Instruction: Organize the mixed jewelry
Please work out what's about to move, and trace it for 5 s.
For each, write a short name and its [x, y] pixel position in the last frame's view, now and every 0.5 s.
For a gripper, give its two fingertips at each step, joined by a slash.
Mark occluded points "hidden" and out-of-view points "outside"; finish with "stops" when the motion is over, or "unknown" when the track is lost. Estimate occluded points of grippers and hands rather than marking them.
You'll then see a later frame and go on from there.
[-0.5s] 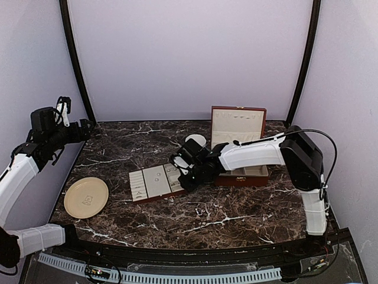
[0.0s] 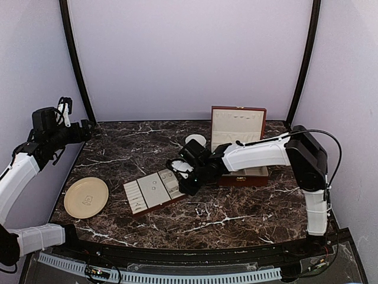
robot's left gripper: [73, 127]/[94, 124] [74, 127]/[94, 125] [76, 127]/[96, 125] [76, 127]/[96, 125] [76, 127]/[96, 125] [76, 127]/[96, 125] [75, 127]/[96, 125] [75, 127]/[95, 125] [75, 126]/[95, 124] [88, 125]/[106, 125] [117, 134]/[134, 134]
robot's right gripper: [180, 192]/[184, 187] [177, 175]/[186, 168] [194, 196]/[203, 191] [179, 201]/[185, 198] [174, 205]/[180, 203] [175, 204]/[180, 202] [174, 204]/[179, 202] [176, 203]/[180, 202] [178, 202]/[180, 201] [183, 200]/[184, 200] [192, 196]/[192, 196]

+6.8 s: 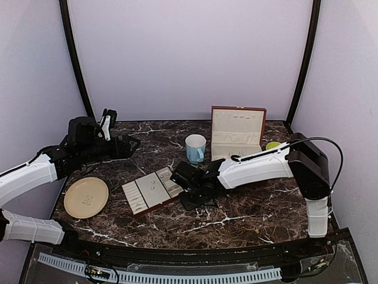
robot's left gripper: [122, 143]/[140, 142] [124, 144]/[142, 144] [149, 160]/[164, 159] [171, 177]/[183, 173] [183, 181]/[191, 178] [188, 180]/[191, 178] [188, 181]/[191, 180] [180, 170]/[188, 167] [175, 174]/[184, 171] stops
robot's right gripper: [189, 202]/[191, 201] [192, 199]/[193, 199] [194, 190]/[195, 190] [193, 178]/[194, 178] [193, 177]/[194, 177] [193, 178]/[193, 178] [192, 178]/[193, 178] [200, 184]/[204, 183] [205, 196]/[211, 195] [202, 196]/[207, 195] [206, 198]/[210, 197]

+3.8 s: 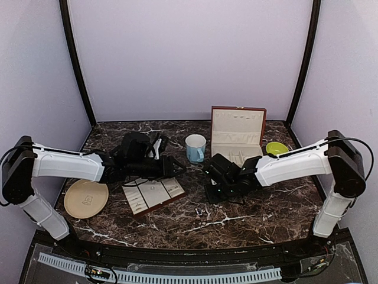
robot's left gripper: [178, 172]/[186, 169] [173, 171]/[182, 169] [173, 172]/[181, 170] [173, 172]/[181, 170] [168, 169]/[177, 167] [162, 168]/[172, 166] [158, 163]/[169, 161] [158, 163]/[169, 161] [158, 163]/[169, 161] [158, 164]/[169, 162] [156, 166]/[168, 165]
robot's right gripper: [207, 196]/[213, 195] [203, 197]/[208, 195] [205, 198]/[209, 197] [207, 198]/[210, 197] [207, 196]/[208, 196] [202, 186]/[203, 186] [205, 193]/[210, 193] [206, 196]/[210, 195] [204, 196]/[208, 195] [205, 194]/[205, 194] [198, 187]/[199, 187]

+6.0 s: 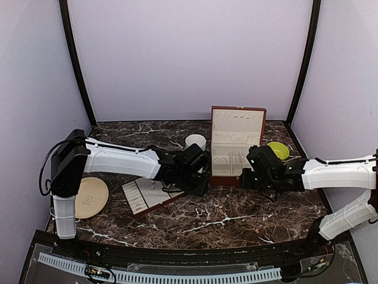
robot's left gripper: [196, 187]/[206, 190] [196, 191]/[205, 194] [199, 193]/[206, 196] [201, 194]/[205, 196] [200, 193]/[200, 193] [195, 182]/[196, 183] [190, 175]/[191, 175] [169, 166]/[177, 167] [138, 144]/[146, 143] [128, 144]/[137, 144] [128, 144]/[137, 144]
robot's right gripper: [240, 177]/[246, 178] [240, 179]/[246, 180] [238, 180]/[244, 181] [239, 182]/[244, 183] [240, 181]/[246, 182] [234, 183]/[239, 184] [213, 180]/[219, 183] [198, 175]/[205, 174] [192, 179]/[200, 176] [193, 186]/[201, 182] [194, 184]/[199, 181]

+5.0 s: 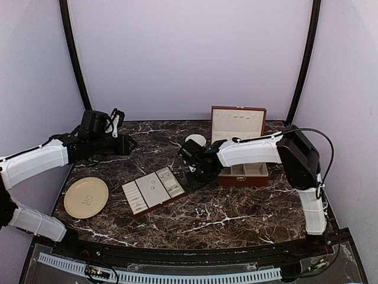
robot's left gripper: [128, 144]/[137, 144] [129, 146]/[137, 145] [129, 145]/[137, 145] [130, 145]/[138, 145] [130, 147]/[139, 147] [130, 148]/[138, 147] [130, 147]/[138, 147] [130, 148]/[139, 148] [142, 149]/[149, 153] [157, 154]/[163, 162] [138, 141]/[148, 143]
robot's right gripper: [194, 184]/[200, 181] [193, 183]/[197, 181] [194, 183]/[197, 182] [195, 182]/[200, 180] [195, 186]/[200, 185] [194, 186]/[198, 185] [195, 184]/[196, 183] [193, 178]/[194, 178] [187, 168]/[188, 168] [192, 163]/[193, 163] [190, 206]/[196, 204]

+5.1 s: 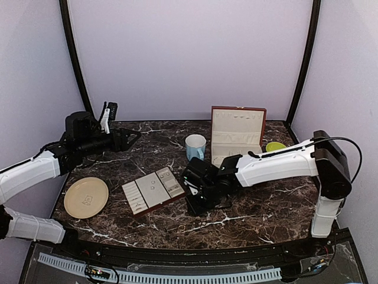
robot's left gripper: [130, 134]/[141, 135] [124, 137]/[135, 138] [123, 137]/[133, 138] [123, 137]/[133, 138] [122, 136]/[133, 137] [122, 138]/[132, 139] [136, 170]/[144, 167] [159, 179]/[166, 174] [174, 186]/[179, 183] [176, 188]/[181, 185] [178, 190]/[182, 188]
robot's right gripper: [189, 213]/[195, 211] [184, 225]/[191, 223] [180, 223]/[187, 222] [181, 227]/[187, 226] [184, 229]/[188, 228] [185, 226]/[186, 225] [188, 199]/[189, 199] [186, 191]/[187, 191] stops

